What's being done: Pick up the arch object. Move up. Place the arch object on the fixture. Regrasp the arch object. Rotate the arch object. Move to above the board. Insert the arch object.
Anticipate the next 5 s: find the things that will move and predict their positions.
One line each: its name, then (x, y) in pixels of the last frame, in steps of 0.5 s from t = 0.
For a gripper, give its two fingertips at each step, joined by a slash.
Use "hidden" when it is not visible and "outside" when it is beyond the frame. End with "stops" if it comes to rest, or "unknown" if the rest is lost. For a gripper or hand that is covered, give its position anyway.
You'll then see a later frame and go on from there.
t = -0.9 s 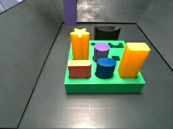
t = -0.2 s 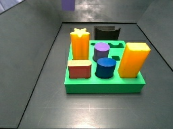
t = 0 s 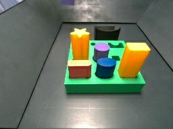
purple arch block: (68, 2) (69, 2) (72, 4) (77, 7) (80, 7) (86, 2) hidden (108, 6) (116, 12) (123, 17) (123, 20)
gripper: outside outside outside outside outside outside outside outside outside (129, 5)/(119, 6) (133, 13)/(123, 14)

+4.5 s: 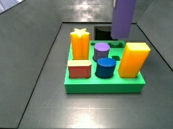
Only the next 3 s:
purple arch block: (123, 17) (123, 20) (123, 23) (122, 26) (120, 26) (119, 30) (118, 35)
gripper: (129, 5)/(119, 6) (133, 13)/(123, 14) (129, 15)/(119, 16) (128, 18)/(118, 19) (126, 18)/(116, 19) (126, 23)/(116, 23) (122, 32)/(113, 32)

